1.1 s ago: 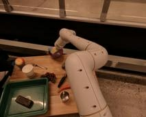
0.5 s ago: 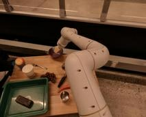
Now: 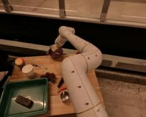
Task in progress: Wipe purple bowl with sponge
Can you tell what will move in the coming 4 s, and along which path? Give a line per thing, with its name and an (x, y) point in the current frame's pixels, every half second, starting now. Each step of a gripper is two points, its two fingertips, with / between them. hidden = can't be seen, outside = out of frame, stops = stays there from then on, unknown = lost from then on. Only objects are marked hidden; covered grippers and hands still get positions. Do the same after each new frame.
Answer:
blue sponge: (53, 48) (53, 50) (56, 49) (54, 47) (54, 49) (58, 50) (55, 49) (52, 50) (57, 51)
robot's right gripper: (55, 49)/(57, 47) (53, 51)/(54, 50) (58, 49)/(60, 48) (55, 48)/(56, 46) (55, 50)/(57, 48) (62, 51)/(63, 49) (56, 49)/(58, 47) (53, 51)/(54, 50) (60, 52)/(62, 51)

